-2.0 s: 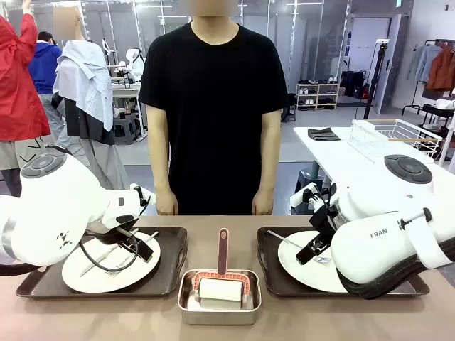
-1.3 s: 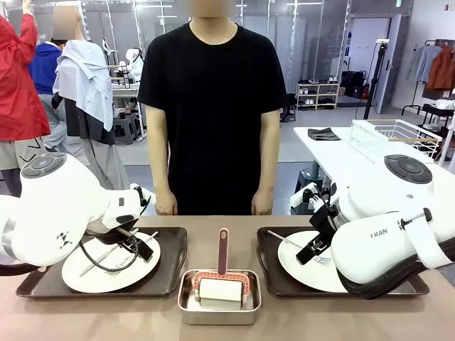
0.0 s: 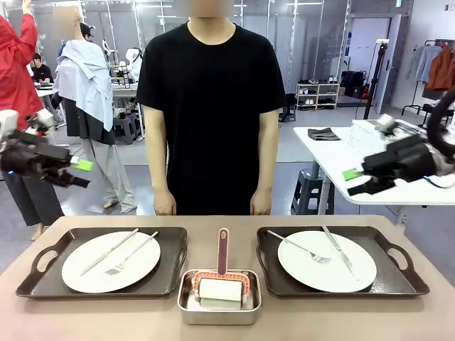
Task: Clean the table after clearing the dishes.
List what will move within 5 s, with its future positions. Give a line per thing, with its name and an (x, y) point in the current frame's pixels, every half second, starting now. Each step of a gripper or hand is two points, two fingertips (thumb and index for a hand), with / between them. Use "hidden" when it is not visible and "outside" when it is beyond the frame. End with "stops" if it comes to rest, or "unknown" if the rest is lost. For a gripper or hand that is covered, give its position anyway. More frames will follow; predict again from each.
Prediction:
dark brown tray: (338, 261) (338, 261) (338, 261) (338, 261) (338, 261) (338, 259) (331, 237) (319, 203) (327, 166) (334, 154) (338, 151)
white plate: (327, 261) (327, 261) (327, 261) (327, 261) (327, 261) (327, 260) (324, 237) (317, 202) (326, 166) (332, 152) (337, 151)
silver fork: (301, 248) (301, 248) (301, 248) (301, 248) (301, 248) (301, 247) (299, 231) (299, 203) (316, 168) (323, 153) (329, 151)
silver knife: (338, 250) (338, 250) (338, 250) (338, 250) (338, 250) (338, 248) (330, 228) (317, 194) (322, 161) (327, 148) (332, 147)
hand on the left: (174, 215)/(168, 221) (174, 215)/(168, 221) (176, 215)/(170, 221) (201, 217)/(195, 225) (245, 231)/(239, 240) (262, 239)/(256, 247) (268, 232)/(263, 239) (282, 213)/(275, 221) (314, 178)/(308, 185) (329, 161)/(323, 168) (338, 157)/(333, 164)
hand on the right: (251, 215)/(257, 221) (250, 215)/(256, 221) (248, 213)/(253, 219) (264, 210)/(268, 217) (344, 217)/(353, 224) (369, 229)/(383, 231) (342, 209)/(348, 211) (306, 179)/(302, 184) (299, 151)/(292, 156) outside (302, 141)/(296, 144)
robot's left gripper: (95, 170)/(93, 183) (32, 178)/(32, 197) outside stops
robot's right gripper: (344, 193)/(340, 177) (437, 222)/(433, 197) outside outside outside outside outside outside outside outside outside/(452, 167)

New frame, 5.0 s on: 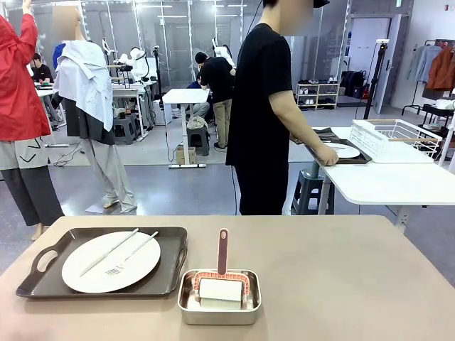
hand on the left: (338, 157)/(333, 164) (337, 156)/(332, 164) outside outside outside (335, 121)/(331, 124) outside outside outside outside outside
robot's right gripper: outside/(452, 167) (319, 194)/(310, 198) (294, 208)/(287, 221) (298, 207)/(291, 219) (253, 208)/(252, 222) (226, 221)/(229, 236) (225, 233)/(223, 245) (220, 250)/(216, 263) (222, 253)/(218, 264) (221, 258)/(220, 263) (222, 259)/(221, 262)

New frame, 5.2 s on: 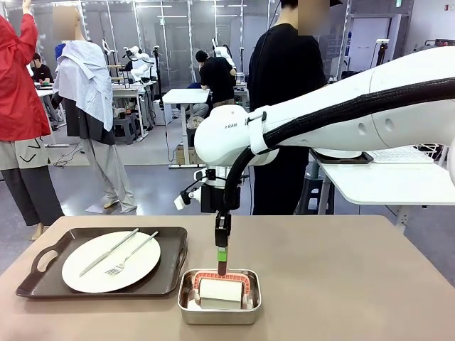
pink lint roller: (222, 276) (240, 229) (272, 214) (276, 215) (278, 226) (280, 236) (287, 243) (298, 245) (309, 248) (335, 251) (364, 252)
white plate: (338, 151) (338, 151) (338, 151) hidden hidden (338, 151) (338, 151) (338, 151) (338, 151) (336, 146) (334, 135)
silver fork: hidden (331, 151) hidden hidden hidden (337, 99) (344, 104) (356, 112) (368, 120) (374, 125) (372, 126)
silver knife: hidden (333, 148) hidden hidden hidden (338, 99) (345, 103) (358, 111) (371, 118) (378, 123) (378, 124)
dark gray cloth: hidden hidden hidden hidden hidden (318, 104) (318, 107) (318, 111) (318, 115) (323, 119) (329, 121)
hand on the left: outside (336, 143)/(342, 144) outside outside outside (334, 105)/(335, 112) (335, 114)/(337, 120) (336, 130)/(341, 135) (338, 145)/(344, 150) (340, 146)/(343, 151) (341, 131)/(336, 138)
robot's right gripper: (222, 257)/(222, 259) (244, 204)/(240, 206) (287, 202)/(280, 200) (289, 204)/(283, 202) (296, 218)/(290, 214) (294, 231)/(288, 226) (291, 236)/(286, 231) (286, 242)/(281, 238) (300, 244)/(295, 240) (350, 244)/(343, 240) (377, 243)/(369, 240)

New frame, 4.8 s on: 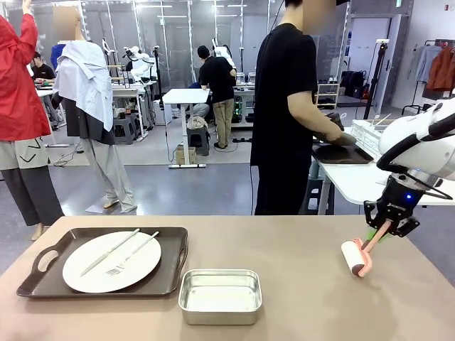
pink lint roller: (363, 252) (364, 251) (365, 250) (374, 250) (410, 253) (426, 254) (439, 224) (441, 218) (440, 217) (440, 217) (412, 182)
white plate: (334, 138) (334, 131) (334, 124) (333, 119) (334, 117) (348, 108) (399, 104) (409, 111) (410, 120) (412, 126) (412, 126)
dark gray cloth: (331, 122) (328, 119) (324, 115) (325, 111) (335, 108) (326, 121) (320, 123) (319, 124) (318, 126) (318, 130) (323, 132)
hand on the left: (342, 134)/(337, 141) (338, 127)/(334, 134) (335, 120)/(331, 127) (331, 115)/(328, 122) (332, 114)/(327, 122) (343, 107)/(340, 116) (399, 94)/(397, 103) (411, 99)/(409, 108) (411, 108)/(410, 118) (382, 142)/(377, 152) (277, 180)/(284, 184)
hand on the right: (329, 119)/(331, 125) outside outside outside (336, 102)/(335, 107) outside outside outside outside outside (316, 127)/(326, 130)
robot's right gripper: (374, 243)/(367, 240) (377, 243)/(369, 240) (377, 243)/(369, 240) (378, 237)/(370, 234) (423, 240)/(414, 239) (436, 239)/(426, 239) (454, 206)/(444, 206) (453, 200)/(443, 200) (454, 200)/(444, 200) (454, 200)/(444, 200) (415, 165)/(407, 167)

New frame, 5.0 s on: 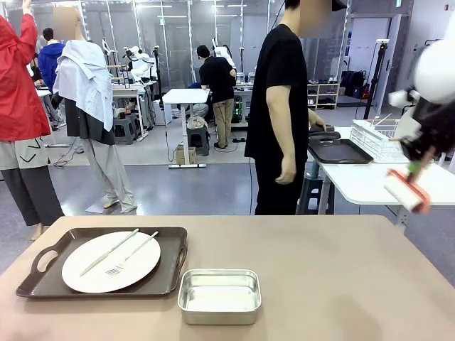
pink lint roller: (412, 182) (286, 158) (243, 221) (242, 223) (233, 241) (220, 275) (217, 277) stops
hand on the left: (277, 180)/(284, 184) (297, 175)/(304, 180) outside outside outside (193, 182)/(187, 190) (190, 192)/(183, 199) (185, 207)/(179, 213) (177, 212)/(170, 218) stops
hand on the right: (316, 127)/(326, 130) (311, 129)/(318, 128) outside outside (292, 162)/(295, 166) (269, 182)/(271, 187) (266, 195)/(268, 200) (269, 214)/(274, 218) (262, 214)/(267, 220) (253, 214)/(259, 221) (253, 215)/(258, 221)
robot's right gripper: (415, 165)/(407, 167) (288, 146)/(284, 152) (245, 204)/(245, 211) (246, 204)/(246, 211) (234, 220)/(234, 226) (220, 253)/(220, 258) (216, 257)/(215, 261) (214, 263)/(214, 267) (215, 258)/(214, 267) (219, 238)/(216, 255) (220, 232)/(218, 249)

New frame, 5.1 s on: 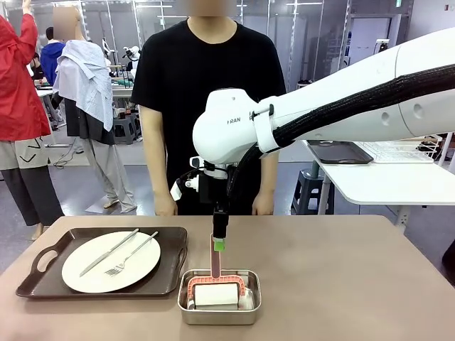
dark brown tray: (107, 262) (107, 262) (107, 262) (107, 262) (107, 262) (107, 262) (115, 256) (125, 248) (134, 240) (220, 199) (282, 173)
white plate: (111, 262) (111, 262) (111, 262) (111, 262) (111, 262) (111, 262) (118, 255) (128, 247) (137, 239) (220, 198) (282, 171)
silver fork: (132, 254) (132, 254) (132, 254) (132, 254) (132, 254) (132, 254) (138, 248) (146, 241) (154, 234) (231, 194) (287, 168)
silver knife: (108, 253) (108, 253) (108, 253) (108, 253) (108, 253) (108, 253) (116, 247) (125, 239) (134, 232) (214, 194) (272, 170)
hand on the left: (176, 215)/(171, 222) (177, 215)/(171, 222) (179, 215)/(173, 222) (178, 215)/(172, 222) (170, 215)/(164, 222) (162, 215)/(155, 222) (143, 215)/(134, 222) (122, 215)/(111, 221) (100, 215)/(87, 220) (173, 189)/(164, 195) (230, 174)/(223, 180)
hand on the right: (253, 215)/(259, 221) (255, 215)/(260, 221) (257, 215)/(263, 221) (258, 214)/(263, 221) (253, 214)/(258, 221) (248, 214)/(253, 221) (233, 215)/(239, 222) (217, 216)/(223, 222) (200, 217)/(207, 223) (255, 180)/(262, 184) (291, 153)/(298, 154)
robot's right gripper: (221, 232)/(218, 249) (221, 232)/(218, 250) (221, 232)/(218, 250) (246, 212)/(235, 217) (346, 217)/(341, 197) outside outside stops

